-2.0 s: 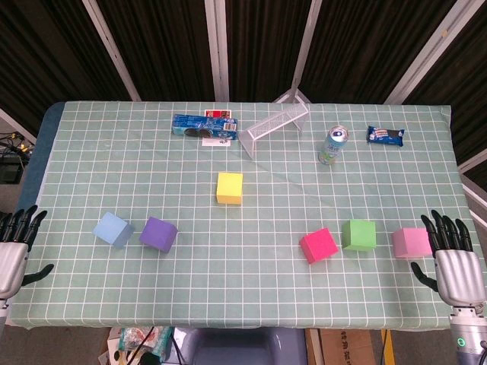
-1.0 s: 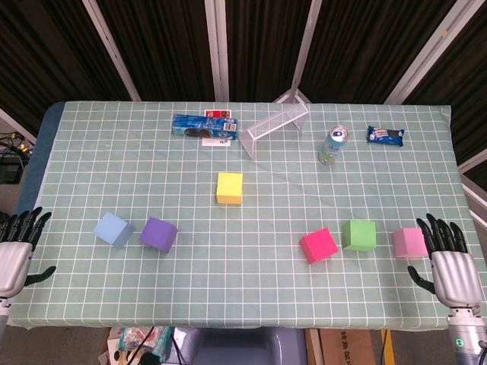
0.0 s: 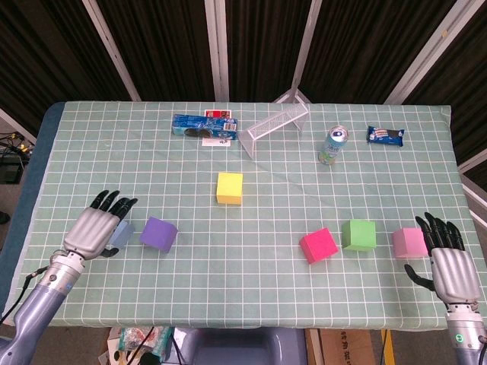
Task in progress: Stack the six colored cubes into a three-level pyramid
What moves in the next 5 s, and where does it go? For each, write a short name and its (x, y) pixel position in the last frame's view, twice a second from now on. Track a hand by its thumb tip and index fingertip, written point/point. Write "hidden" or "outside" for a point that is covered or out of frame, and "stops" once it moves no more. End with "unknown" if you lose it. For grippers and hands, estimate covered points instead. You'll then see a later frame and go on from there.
purple cube: (158, 234) (158, 234) (159, 234) (165, 233) (167, 208) (176, 186) (186, 186) (194, 186) (200, 187) (203, 188) (205, 188)
left robot hand: (117, 249)/(136, 200) (139, 249)/(162, 204) (152, 248)/(175, 205) (161, 246)/(181, 201) (164, 223)/(176, 173) (174, 198)/(180, 150) (185, 198)/(191, 151) (193, 197)/(200, 153) (201, 198)/(209, 154) (205, 198)/(214, 154) (207, 198)/(217, 155)
right robot hand: (406, 265)/(416, 217) (410, 266)/(421, 217) (409, 266)/(422, 218) (409, 267)/(422, 219) (408, 268)/(422, 221) (412, 262)/(425, 214) (412, 262)/(425, 214) (413, 263)/(427, 214) (416, 263)/(431, 215) stops

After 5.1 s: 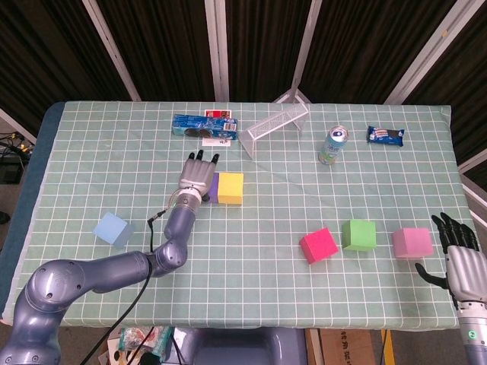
left robot hand: (208, 198)/(218, 155) (209, 200)/(218, 157) (210, 201)/(218, 158) (207, 204)/(216, 160) (195, 207)/(205, 161) (181, 202)/(192, 155) (180, 197)/(191, 151) (186, 195)/(197, 151) (190, 195)/(200, 152) stops

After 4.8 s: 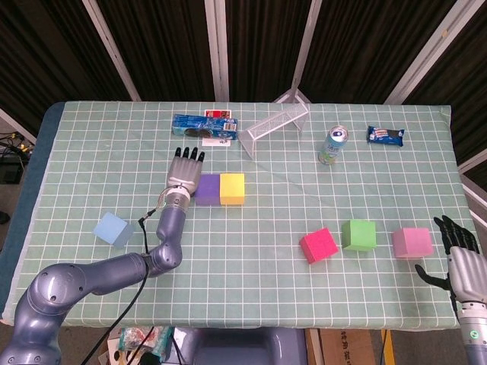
left robot hand: (193, 195)/(202, 153) (193, 195)/(203, 153) (194, 195)/(204, 152) (194, 193)/(205, 151) (195, 192)/(205, 149) (196, 191)/(205, 148) (197, 190)/(206, 147) (197, 190)/(206, 147) (190, 190)/(198, 146) (166, 200)/(171, 150) (123, 218)/(118, 160)
right robot hand: (416, 265)/(435, 218) (416, 266)/(434, 219) (416, 266)/(434, 219) (416, 266)/(434, 219) (417, 266)/(435, 219) (417, 267)/(435, 220) (417, 267)/(436, 220) (418, 267)/(437, 220) (418, 268)/(436, 220) (415, 266)/(431, 219) (394, 265)/(398, 215)

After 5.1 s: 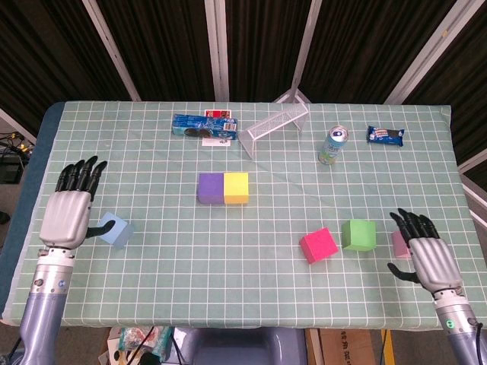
red cube: (318, 246) (318, 246) (318, 246) (318, 246) (318, 246) (314, 243) (305, 209) (294, 192) (282, 186) (272, 185) (265, 187)
left robot hand: (113, 222)/(106, 162) (100, 223)/(87, 161) (103, 222)/(90, 161) (102, 221)/(88, 160) (102, 221)/(88, 159) (102, 220)/(87, 158) (101, 218)/(85, 158) (100, 217)/(84, 156) (98, 215)/(81, 154) stops
right robot hand: (389, 265)/(390, 214) (342, 273)/(325, 227) (330, 266)/(312, 224) (326, 264)/(307, 221) (326, 260)/(313, 230) (320, 258)/(310, 227) (311, 223)/(304, 192) (298, 205)/(294, 175) (284, 198)/(282, 169) (275, 197)/(273, 168) (268, 199)/(265, 170)

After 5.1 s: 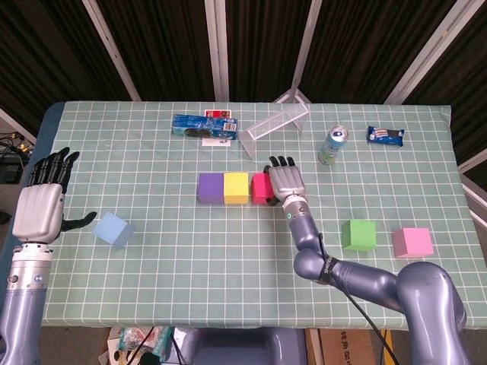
right robot hand: (267, 200)/(264, 171) (266, 200)/(263, 171) (265, 200)/(262, 171) (264, 199)/(260, 170) (263, 198)/(259, 170) (260, 197)/(256, 161) (260, 198)/(256, 160) (267, 201)/(265, 161) (265, 200)/(263, 167) (263, 200)/(260, 172) (261, 200)/(258, 168)

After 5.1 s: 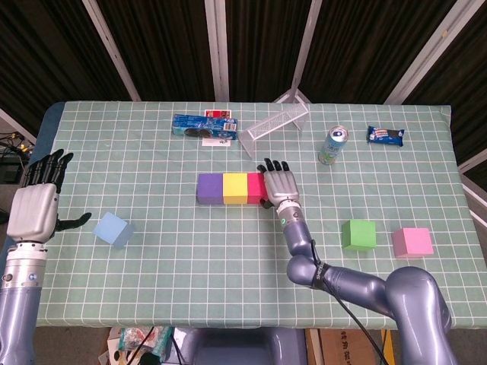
right robot hand: (261, 200)/(258, 167) (259, 201)/(256, 167) (262, 208)/(259, 168) (282, 209)/(281, 167) (298, 222)/(297, 181) (292, 226)/(291, 186) (281, 229)/(278, 189) (275, 228)/(272, 189) (275, 228)/(272, 189) (285, 224)/(283, 183) (317, 234)/(315, 190)

